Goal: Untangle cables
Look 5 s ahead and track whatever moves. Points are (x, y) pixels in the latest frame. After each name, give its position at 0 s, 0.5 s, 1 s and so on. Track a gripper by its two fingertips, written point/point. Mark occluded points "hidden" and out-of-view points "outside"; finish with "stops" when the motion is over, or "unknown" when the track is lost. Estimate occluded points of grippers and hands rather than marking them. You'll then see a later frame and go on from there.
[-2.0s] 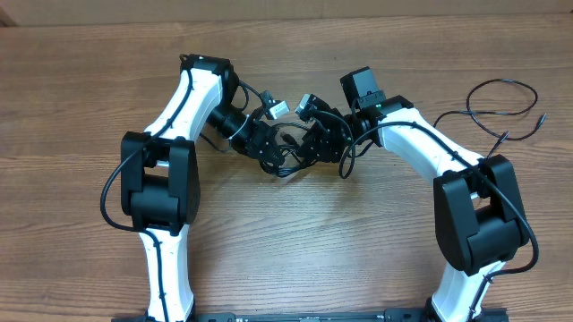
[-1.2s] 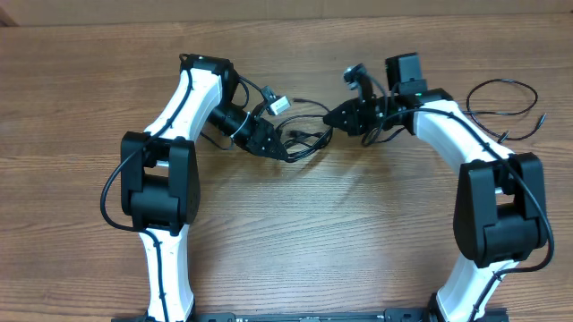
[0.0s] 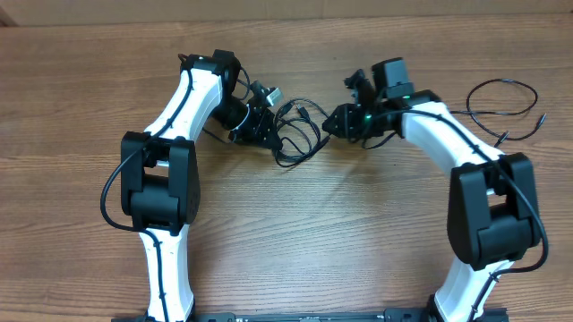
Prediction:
black cable with silver plug: (301, 131) (292, 135) (283, 131) (264, 102) (233, 88) (224, 91) (243, 125) (265, 152) (269, 166) stops
coiled black cable: (297, 137) (291, 139) (290, 133) (288, 131) (285, 138) stops
robot's left gripper: (280, 147)/(281, 147) (277, 143)/(278, 143) (265, 117)/(265, 117) (230, 56)/(230, 56) (165, 28)/(165, 28) (146, 36)/(146, 36) (207, 89)/(207, 89) (235, 137)/(237, 137) (235, 157)/(271, 155) (235, 139)/(270, 138) (253, 113)/(269, 114)
robot's right gripper: (323, 127)/(333, 128) (307, 134)/(312, 134) (311, 140)/(311, 140) (313, 140)/(313, 140) (313, 140)/(313, 140) (313, 140)/(313, 140) (313, 140)/(313, 140) (322, 127)/(322, 127) (319, 116)/(321, 116) (295, 140)/(297, 140) (298, 167)/(301, 167)

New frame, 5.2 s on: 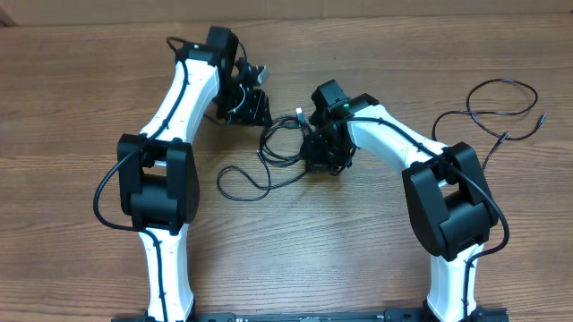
black cable with silver plug: (270, 169) (273, 168) (272, 168) (276, 171) (293, 182) (328, 182) (326, 183) stops
coiled black cable: (286, 142) (287, 142) (287, 142) (287, 142) (287, 142) (287, 142) (289, 143) (296, 148) (296, 148) (294, 148) (291, 148)
robot's left gripper: (256, 123)/(270, 123) (255, 131)/(268, 132) (251, 135)/(265, 136) (254, 129)/(267, 131) (260, 125)/(273, 127) (261, 127)/(271, 128) (269, 144)/(277, 145) (264, 140)/(278, 141) (266, 141)/(273, 142) (270, 145)/(272, 145) (266, 146)/(269, 146)
robot's right gripper: (308, 170)/(310, 170) (325, 166)/(328, 166) (296, 168)/(300, 168) (289, 177)/(290, 177) (314, 191)/(314, 191) (330, 151)/(336, 152) (302, 144)/(311, 145) (300, 143)/(309, 145) (298, 137)/(307, 139) (277, 152)/(288, 154) (269, 153)/(287, 155)

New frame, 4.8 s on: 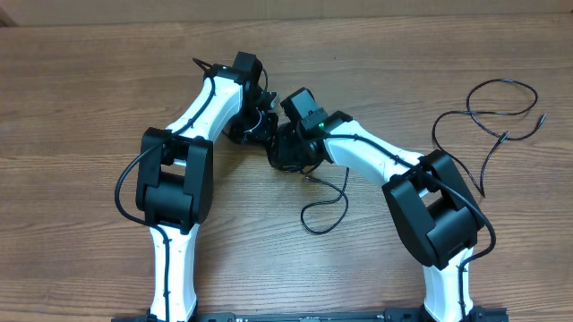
black cable with silver plug: (323, 183) (323, 183) (325, 180) (329, 173) (333, 167) (338, 170) stops
robot's left gripper: (269, 146)/(271, 146) (266, 146)/(269, 146) (265, 145)/(268, 146) (267, 146)/(271, 146) (266, 146)/(276, 147) (265, 145)/(279, 146) (270, 152)/(277, 153) (273, 152)/(279, 152) (275, 148)/(279, 148) (274, 148)/(279, 147) (269, 147)/(287, 146)
robot's right gripper: (272, 155)/(288, 157) (268, 155)/(282, 157) (272, 159)/(279, 159) (284, 156)/(288, 156) (292, 155)/(292, 155) (296, 151)/(296, 151) (296, 154)/(301, 156) (285, 160)/(296, 159) (285, 158)/(295, 157) (295, 157)/(295, 157) (297, 147)/(297, 147)

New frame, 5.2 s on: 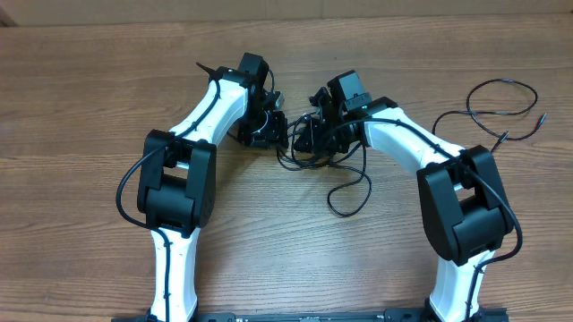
robot's left gripper: (269, 146)/(286, 145) (268, 134)/(280, 134) (252, 135)/(267, 137) (262, 126)/(266, 126) (274, 133)/(281, 135) (272, 136)/(272, 136) (263, 148)/(264, 148) (273, 153)/(273, 153) (274, 154)/(274, 154) (267, 150)/(280, 152) (268, 141)/(279, 144)
robot's right gripper: (296, 148)/(301, 148) (299, 145)/(312, 146) (298, 142)/(315, 144) (298, 140)/(314, 143) (299, 142)/(313, 144) (299, 142)/(315, 145) (295, 141)/(312, 144) (292, 141)/(306, 143) (290, 146)/(303, 149) (295, 141)/(310, 145) (313, 136)/(327, 142)

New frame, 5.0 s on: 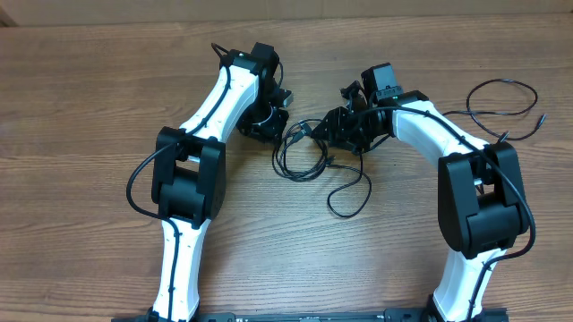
black cable with silver plug: (341, 169) (341, 169) (341, 169) (341, 169) (342, 170) (331, 166) (324, 160) (329, 160) (332, 163) (345, 162) (374, 160)
coiled black cable: (299, 154) (299, 154) (299, 154) (300, 155) (298, 158) (279, 146) (270, 132) (279, 130) (282, 135) (278, 134) (267, 134)
robot's left gripper: (268, 141)/(279, 144) (265, 165)/(275, 166) (266, 168)/(280, 166) (267, 169)/(279, 168) (276, 168)/(277, 168) (264, 128)/(264, 128) (261, 112)/(261, 112) (287, 105)/(287, 105) (303, 113)/(303, 113) (240, 116)/(240, 116) (261, 108)/(261, 108)
robot's right gripper: (313, 136)/(327, 142) (314, 137)/(328, 143) (314, 138)/(329, 144) (322, 134)/(337, 141) (323, 134)/(337, 140) (314, 133)/(324, 138) (304, 120)/(308, 123) (291, 124)/(295, 132) (276, 119)/(281, 126) (316, 136)/(316, 136) (332, 128)/(348, 137)

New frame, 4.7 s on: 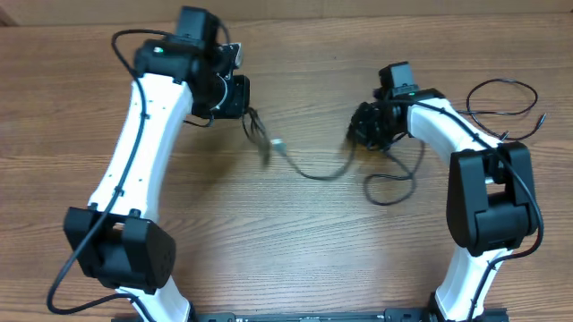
black cable with silver plug: (364, 165) (380, 157) (372, 155) stops
coiled black cable: (257, 134) (273, 133) (284, 135) (278, 133) (273, 131) (270, 127) (266, 121) (262, 117) (266, 111) (271, 105) (273, 102)
robot's left gripper: (249, 110)/(249, 110) (269, 110)/(269, 110) (281, 108)/(282, 108) (268, 93)/(268, 93) (264, 90)/(264, 90) (261, 90)/(261, 90) (261, 90)/(261, 89) (235, 86)/(237, 82) (217, 96)/(225, 91) (248, 138)/(259, 131) (259, 135)/(267, 128)
robot's right gripper: (350, 136)/(350, 136) (316, 119)/(331, 129) (297, 121)/(310, 129) (314, 124)/(346, 138) (327, 108)/(365, 117) (283, 120)/(306, 126) (272, 129)/(291, 124) (270, 122)/(291, 112) (269, 93)/(289, 86) (276, 93)/(297, 87) (290, 89)/(312, 85)

